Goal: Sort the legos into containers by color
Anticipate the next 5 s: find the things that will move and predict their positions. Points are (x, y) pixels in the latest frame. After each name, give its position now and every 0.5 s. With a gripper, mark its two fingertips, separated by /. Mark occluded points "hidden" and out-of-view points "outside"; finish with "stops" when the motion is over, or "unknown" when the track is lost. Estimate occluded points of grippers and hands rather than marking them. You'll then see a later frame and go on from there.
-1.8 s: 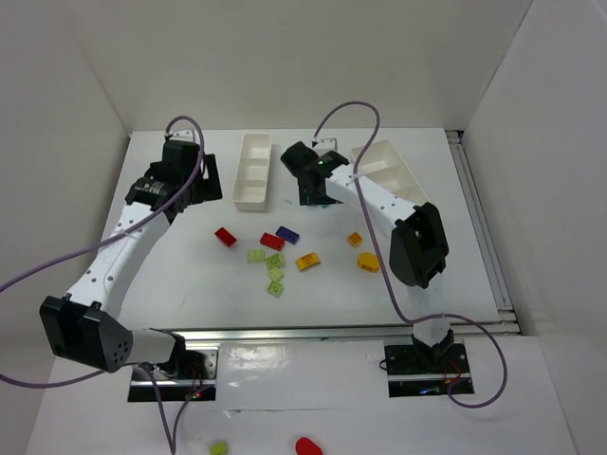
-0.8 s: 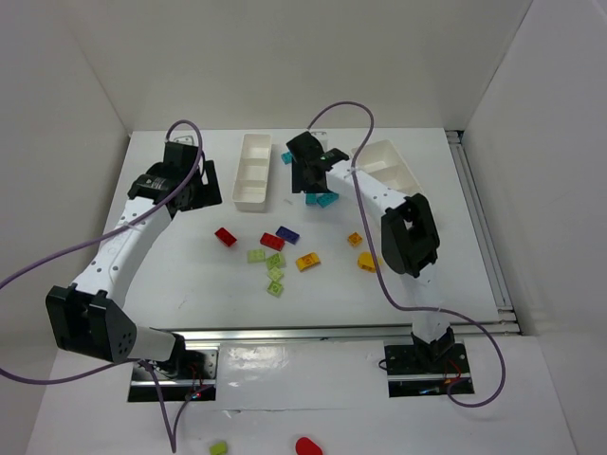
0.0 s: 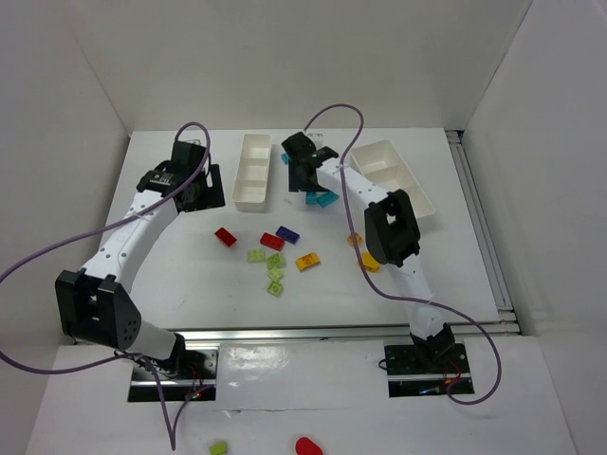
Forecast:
teal printed brick: (311, 197) (312, 195) (340, 168) (361, 166) (376, 165) (376, 165) (376, 165) (376, 165) hidden hidden (376, 165)
long teal brick: (328, 198) (328, 198) (328, 198) (328, 198) (328, 198) (324, 197) (321, 187) (360, 163) hidden hidden (365, 163)
robot's right gripper: (300, 190)/(321, 190) (305, 194)/(315, 194) (353, 149)/(363, 151) (362, 145)/(383, 150) (306, 194)/(334, 196) (312, 196)/(335, 201) (317, 183)/(326, 185) (367, 147)/(376, 150) (351, 143)/(372, 149) (284, 178)/(309, 173) (281, 170)/(305, 166)

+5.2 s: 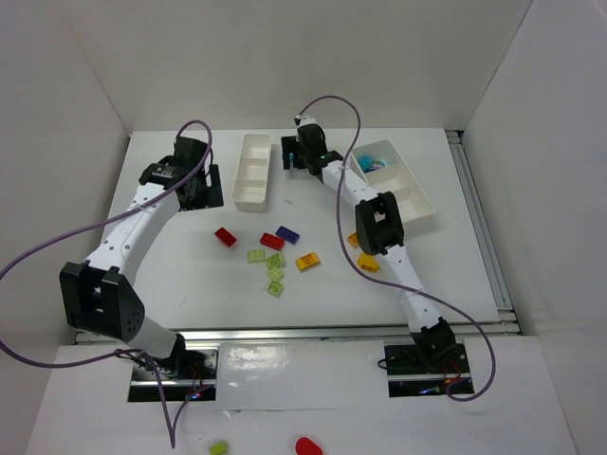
small teal brick: (289, 157) hidden hidden hidden hidden hidden (390, 162) (390, 162) (390, 162) (390, 162) hidden
robot's left gripper: (181, 208)/(214, 204) (183, 211)/(215, 208) (182, 212)/(215, 208) (183, 211)/(216, 208) (185, 211)/(217, 208) (188, 206)/(220, 203) (194, 208)/(227, 205) (198, 208)/(229, 206) stops
robot's right gripper: (284, 163)/(305, 159) (281, 161)/(297, 157) (286, 161)/(294, 160) (329, 139)/(340, 139) (376, 149)/(391, 153) (364, 181)/(389, 183) (355, 254)/(385, 256) (356, 261)/(381, 263) (364, 241)/(386, 244) (395, 199)/(420, 208) (349, 220)/(376, 222)

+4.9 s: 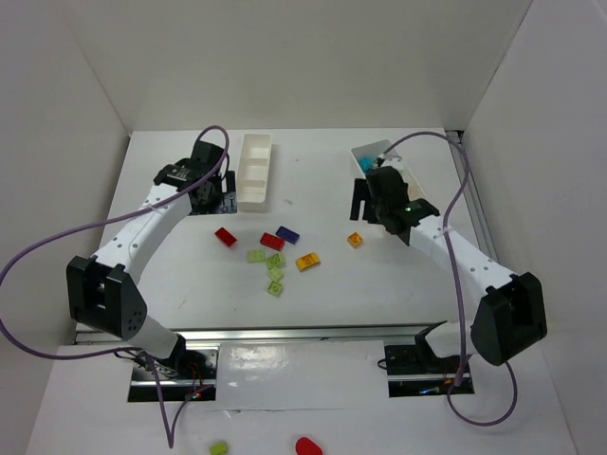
small yellow square brick: (355, 240) (352, 242) (347, 239) hidden (394, 217) (393, 213) (393, 213) (393, 213) hidden hidden (392, 213)
robot's right gripper: (358, 210)/(385, 212) (342, 242)/(366, 249) (337, 235)/(353, 240) (356, 213)/(367, 216) (387, 197)/(410, 207) (313, 237)/(339, 232) (308, 280)/(328, 263) (306, 256)/(327, 242) (314, 247)/(323, 242) (393, 189)/(404, 192) (390, 190)/(415, 197)

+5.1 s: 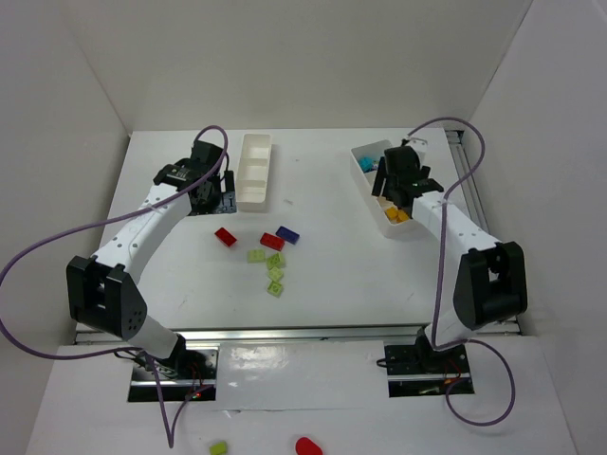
dark blue brick: (287, 234) (287, 234) hidden hidden hidden hidden (246, 194) (252, 198) stops
red brick: (225, 237) (225, 237) (225, 237) (225, 237) (225, 237) (225, 237) (225, 237) (225, 237) (225, 236) (226, 228) (242, 173)
robot's left gripper: (196, 213)/(228, 211) (195, 213)/(227, 210) (194, 212)/(226, 210) (192, 212)/(225, 210) (192, 207)/(225, 204) (183, 208)/(215, 201) (179, 212)/(209, 204) (199, 221)/(228, 214) (215, 246)/(239, 233) (222, 235)/(231, 230) (236, 170)/(246, 166)
robot's right gripper: (382, 189)/(408, 194) (299, 233)/(321, 223) (286, 253)/(304, 240) (288, 238)/(297, 232) (287, 229)/(295, 224) (253, 183)/(262, 178) (241, 189)/(258, 180) (295, 176)/(316, 170) (314, 191)/(337, 187) (321, 195)/(344, 190) (327, 192)/(350, 189)

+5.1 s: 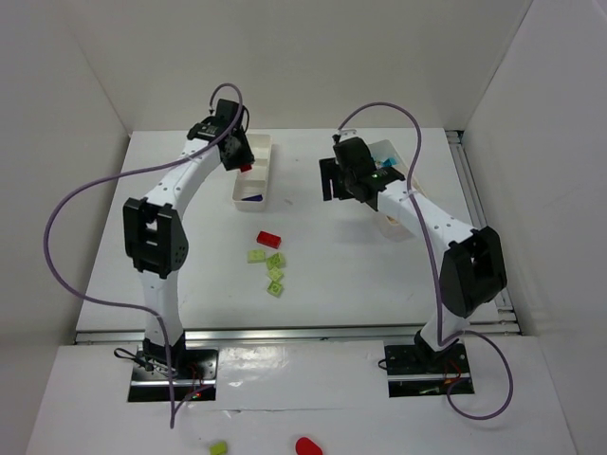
red brick: (245, 165) (254, 170) stops
red brick: (268, 240) (268, 240) (268, 240) (268, 240) (268, 240) (268, 240) (268, 240) hidden hidden (253, 164) (253, 168)
robot's left gripper: (239, 167)/(250, 163) (248, 171)/(259, 168) (243, 174)/(266, 167) (241, 163)/(264, 157) (248, 222)/(277, 222) (252, 232)/(279, 239) (258, 233)/(277, 239) (254, 172)/(276, 175) (244, 163)/(264, 161) (242, 162)/(269, 159) (237, 148)/(265, 142)
robot's right gripper: (327, 191)/(350, 188) (334, 192)/(357, 189) (332, 194)/(355, 191) (329, 196)/(352, 193) (325, 212)/(347, 209) (329, 213)/(353, 209) (330, 212)/(354, 208) (332, 206)/(357, 202) (340, 206)/(364, 204) (341, 210)/(366, 208) (364, 171)/(388, 174)

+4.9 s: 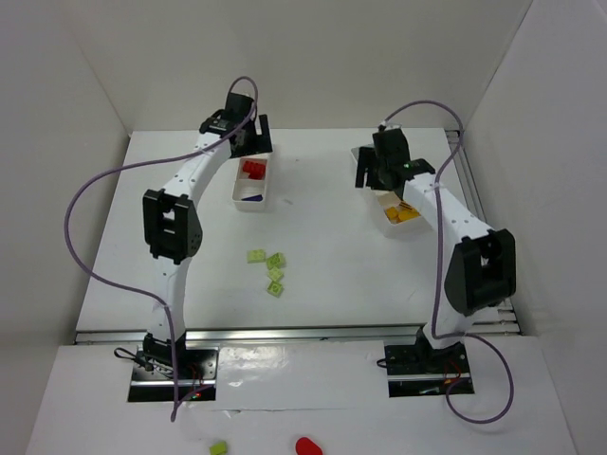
rounded yellow brick: (408, 214) (408, 214) (372, 240) (360, 250) hidden hidden hidden (359, 250) stops
small yellow square brick: (392, 213) (392, 213) (356, 236) (344, 246) hidden hidden hidden (343, 246) stops
long yellow brick: (410, 207) (410, 207) (373, 229) (359, 237) hidden hidden hidden (358, 238) stops
wide white three-compartment tray: (392, 187) (392, 188) (351, 211) (336, 220) stops
lime green brick: (256, 256) (256, 256) (256, 256) (256, 256) (256, 256) hidden hidden hidden (331, 220) stops
robot's left gripper: (240, 155)/(268, 150) (227, 143)/(257, 136) (232, 164)/(262, 158) (183, 161)/(214, 149) (163, 191)/(193, 175) (161, 194)/(190, 178) (160, 195)/(190, 180) (200, 235)/(230, 229) (252, 261)/(280, 266) (264, 258)/(290, 262) (266, 257)/(283, 260)
robot's right gripper: (361, 181)/(386, 184) (352, 192)/(374, 194) (306, 228)/(327, 221) (277, 239)/(297, 224) (253, 264)/(269, 244) (256, 252)/(265, 241) (257, 249)/(263, 241) (318, 210)/(327, 207) (328, 212)/(352, 207) (333, 203)/(361, 198) (335, 201)/(364, 196)

